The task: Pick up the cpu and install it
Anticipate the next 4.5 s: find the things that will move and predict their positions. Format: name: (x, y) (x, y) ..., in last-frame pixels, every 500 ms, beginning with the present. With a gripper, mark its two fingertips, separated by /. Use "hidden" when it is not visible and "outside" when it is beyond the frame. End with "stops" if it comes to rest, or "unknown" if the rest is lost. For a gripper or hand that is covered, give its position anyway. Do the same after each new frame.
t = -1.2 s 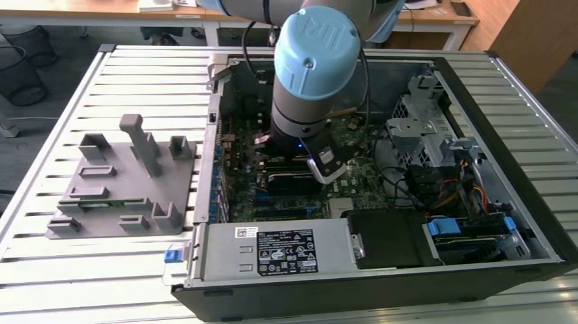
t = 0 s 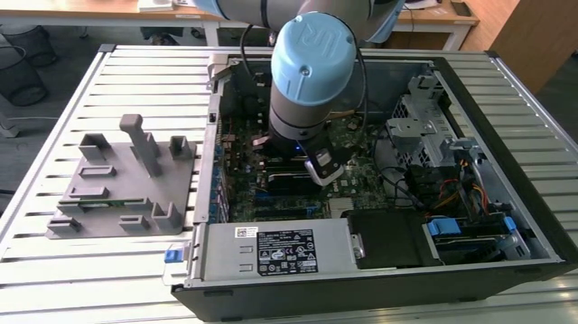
gripper: (285, 161)/(285, 161) (285, 161)/(285, 161) (284, 160)/(284, 160) (284, 160)/(283, 160) (283, 159)/(282, 159) (282, 158)/(282, 158) (282, 158)/(281, 158) (282, 157)/(281, 157) (282, 153)/(281, 153) (282, 150)/(282, 150)

